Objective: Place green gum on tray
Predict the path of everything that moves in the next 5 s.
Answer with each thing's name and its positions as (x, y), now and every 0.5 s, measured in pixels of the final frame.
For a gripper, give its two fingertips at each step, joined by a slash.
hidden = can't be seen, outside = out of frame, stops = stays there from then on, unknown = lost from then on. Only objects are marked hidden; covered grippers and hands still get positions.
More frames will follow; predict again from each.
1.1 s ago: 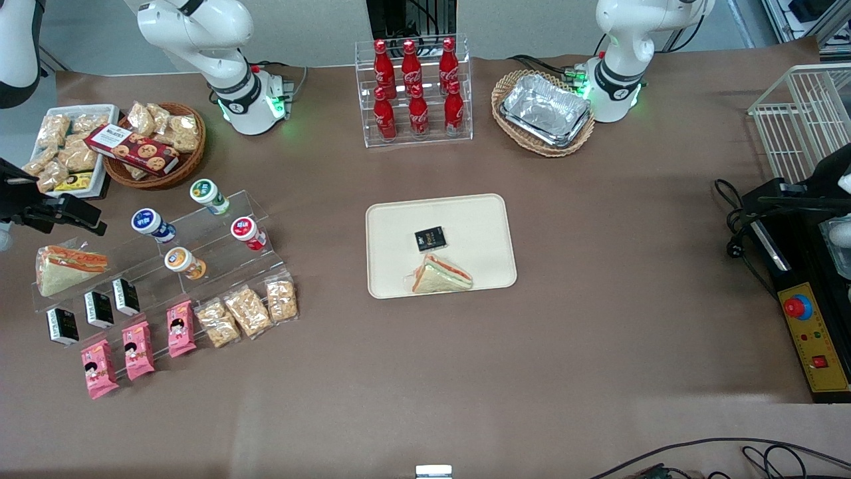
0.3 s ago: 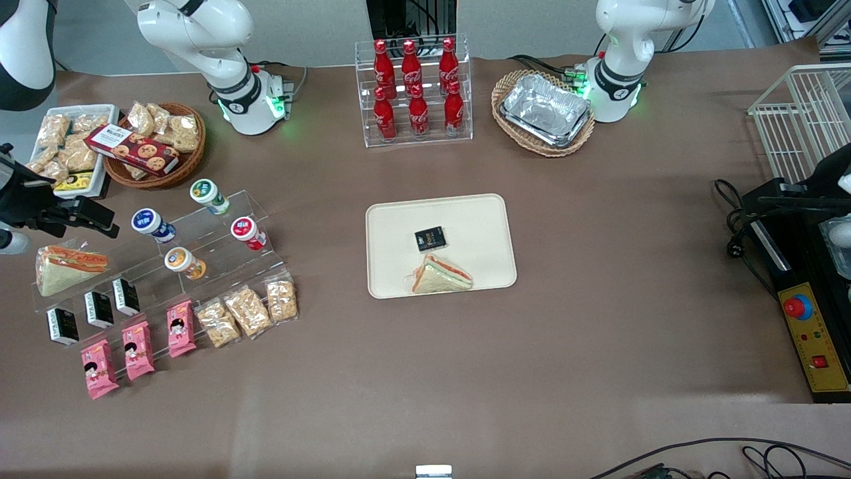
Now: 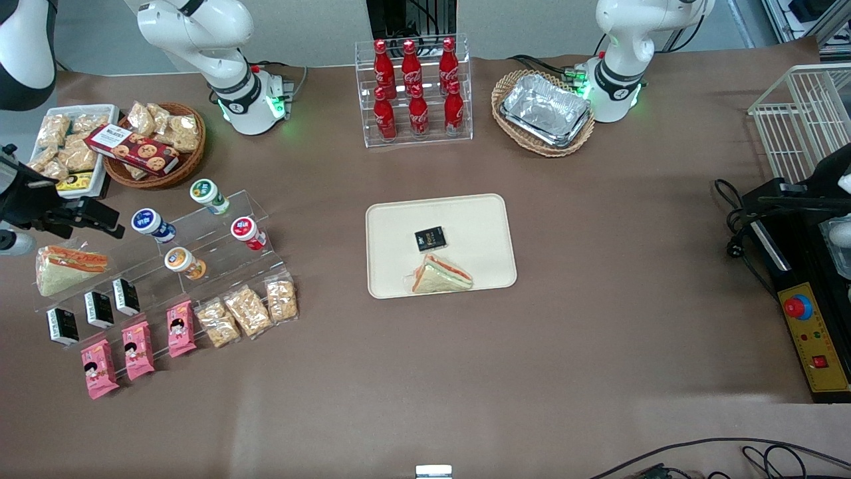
green gum bottle: (209, 196) (209, 196) (209, 196) (209, 196) (209, 196) (209, 196) (209, 196) (195, 189) (167, 177) (188, 172) (287, 188)
gripper: (74, 234)/(122, 234) (114, 185)/(160, 181) (139, 167)/(182, 162) (161, 184)/(201, 181) (182, 196)/(218, 194) (187, 199)/(222, 197) (190, 198)/(221, 196) (195, 196)/(217, 194) (161, 180)/(186, 178) (142, 164)/(171, 161) (278, 177)/(305, 178)

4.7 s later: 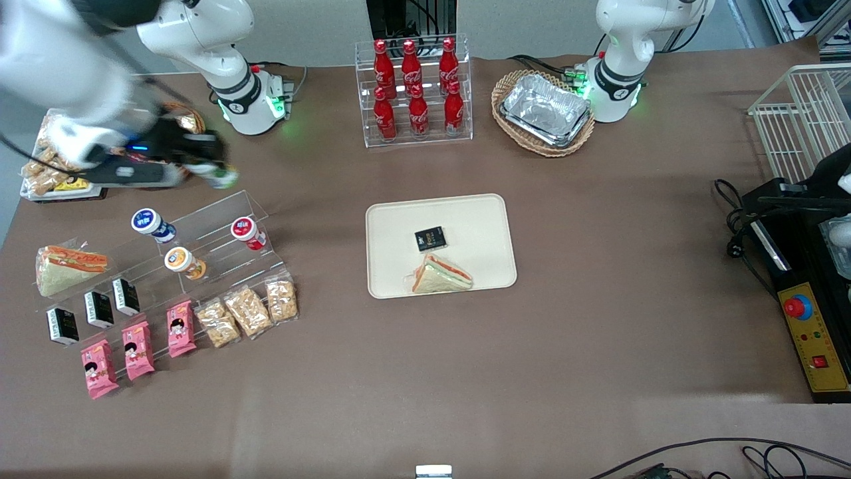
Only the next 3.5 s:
green gum bottle: (214, 172) (335, 198) hidden hidden hidden hidden hidden (386, 225)
gripper: (195, 165)/(223, 164) (320, 190)/(346, 193) (354, 220)/(378, 223) (370, 224)/(391, 227) (375, 222)/(401, 226) (370, 222)/(403, 227) (301, 211)/(340, 216) (167, 229)/(206, 228)

